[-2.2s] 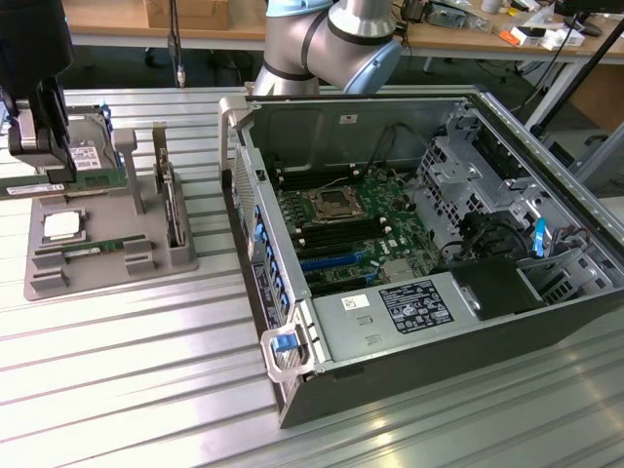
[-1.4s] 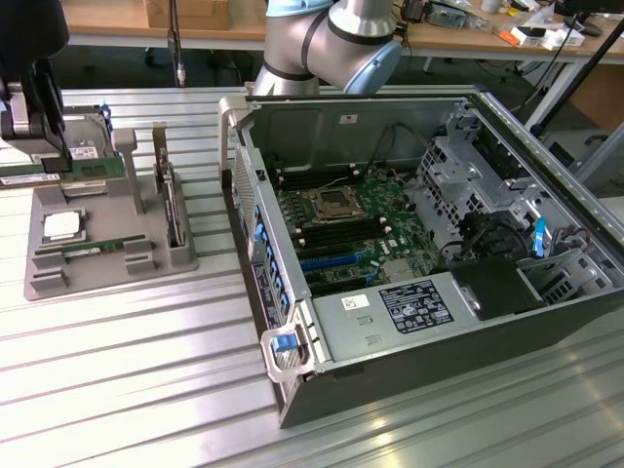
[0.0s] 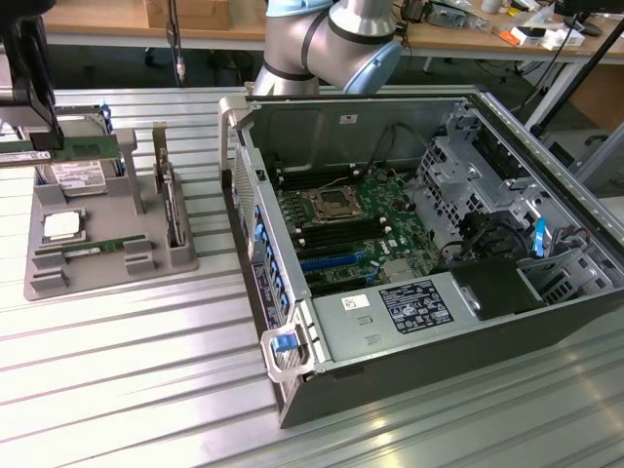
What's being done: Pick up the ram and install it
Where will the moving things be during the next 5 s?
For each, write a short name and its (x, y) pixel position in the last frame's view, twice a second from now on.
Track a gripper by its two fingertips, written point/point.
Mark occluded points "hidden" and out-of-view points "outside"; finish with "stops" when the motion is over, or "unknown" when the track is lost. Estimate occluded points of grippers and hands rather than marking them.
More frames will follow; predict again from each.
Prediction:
green RAM stick: (33, 151) (29, 142) (24, 133) (20, 120) (15, 109) (9, 95) (6, 82) (4, 72) (2, 62) stops
gripper: (51, 144)/(51, 146) (48, 137)/(48, 138) (43, 127)/(43, 128) (37, 113)/(37, 114) (33, 103)/(33, 104) (28, 90)/(28, 91) (22, 75)/(21, 76) (17, 63)/(16, 65) (11, 50)/(11, 51) (11, 50)/(11, 52) (20, 54)/(20, 55)

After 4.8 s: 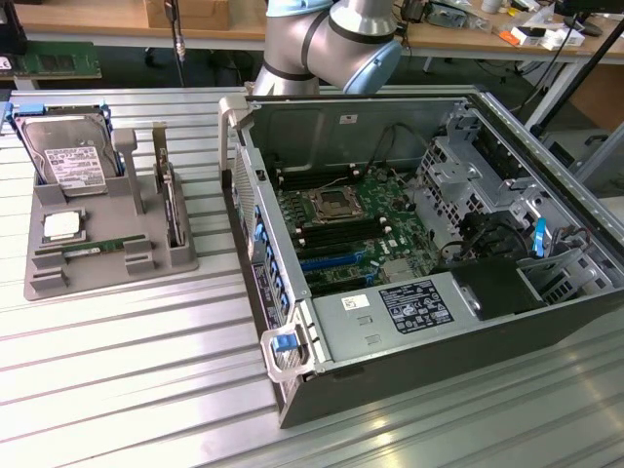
green RAM stick: (2, 60) (12, 63) (24, 65) (40, 67) (56, 69) (72, 70) (88, 72) (104, 72) (121, 73) (139, 74) (151, 75)
gripper: (14, 52)/(14, 54) (30, 55)/(30, 57) (45, 57)/(45, 58) (56, 59)/(56, 60) (72, 61)/(72, 62) (91, 62)/(91, 64) (104, 64)/(104, 65) (119, 64)/(120, 65) (137, 65)/(137, 66) (154, 66)/(154, 67) (169, 67)/(169, 68)

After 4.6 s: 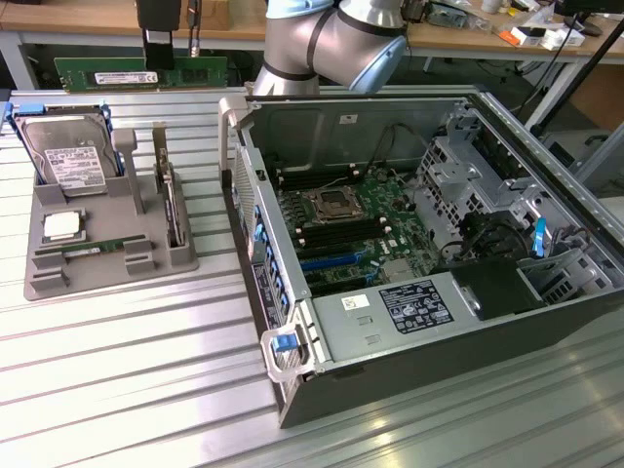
green RAM stick: (142, 74) (153, 75) (167, 75) (183, 76) (194, 77) (208, 77) (221, 77) (232, 78) (238, 79) (248, 79) (253, 80)
gripper: (158, 66)/(158, 67) (171, 67)/(171, 68) (182, 67)/(182, 68) (196, 68)/(197, 69) (208, 68)/(209, 69) (222, 69)/(222, 70) (234, 69)/(235, 70) (244, 70)/(245, 71) (251, 70)/(251, 71) (260, 71)/(260, 72) (266, 71)/(266, 72)

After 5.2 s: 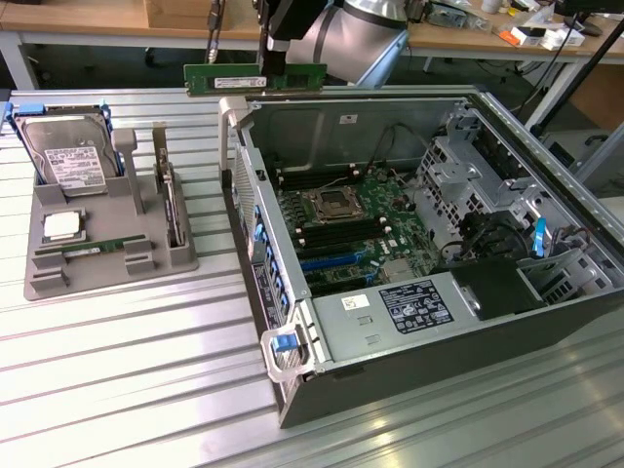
green RAM stick: (255, 80) (266, 81) (275, 81) (282, 82) (289, 82) (296, 83) (303, 83) (308, 84) (313, 84) (319, 85) (328, 86)
gripper: (269, 72)/(270, 73) (279, 72)/(280, 73) (287, 73)/(287, 74) (294, 73)/(294, 74) (301, 74)/(301, 75) (308, 74)/(308, 75) (313, 75)/(314, 76) (318, 76)/(318, 77) (324, 77)/(324, 77) (329, 77)/(329, 78) (336, 78)/(337, 79)

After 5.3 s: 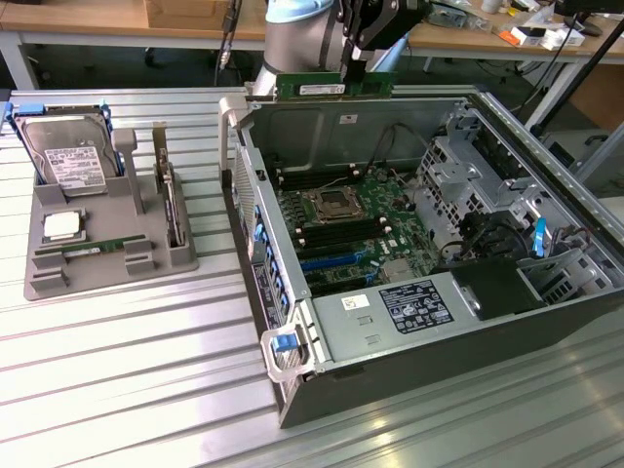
green RAM stick: (335, 87) (348, 92) (359, 97) (371, 101) (382, 105) (394, 108) (401, 111) (409, 114) (417, 117) (425, 120) (427, 121)
gripper: (345, 79)/(346, 80) (354, 83)/(355, 84) (371, 90)/(372, 90) (386, 95)/(387, 96) (394, 97)/(395, 98) (405, 101)/(406, 102) (411, 104)/(412, 105) (419, 107)/(420, 108) (427, 110)/(428, 111) (434, 113)/(435, 114) (436, 115)/(437, 115)

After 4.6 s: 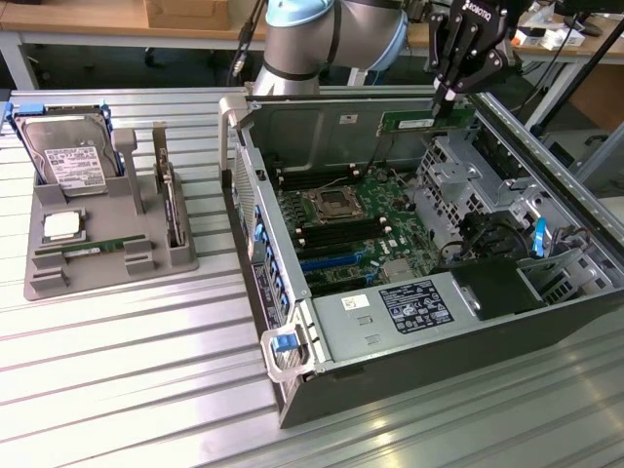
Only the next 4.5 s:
green RAM stick: (426, 121) (427, 121) (427, 122) (424, 125) (421, 130) (418, 135) (414, 139) (411, 145) (409, 150) (406, 155)
gripper: (436, 114)/(437, 115) (436, 115)/(437, 115) (436, 115)/(437, 116) (432, 118)/(432, 119) (429, 123)/(429, 124) (426, 128)/(427, 129) (423, 133)/(424, 134) (421, 138)/(421, 139) (418, 142)/(419, 143) (416, 148)/(416, 149)

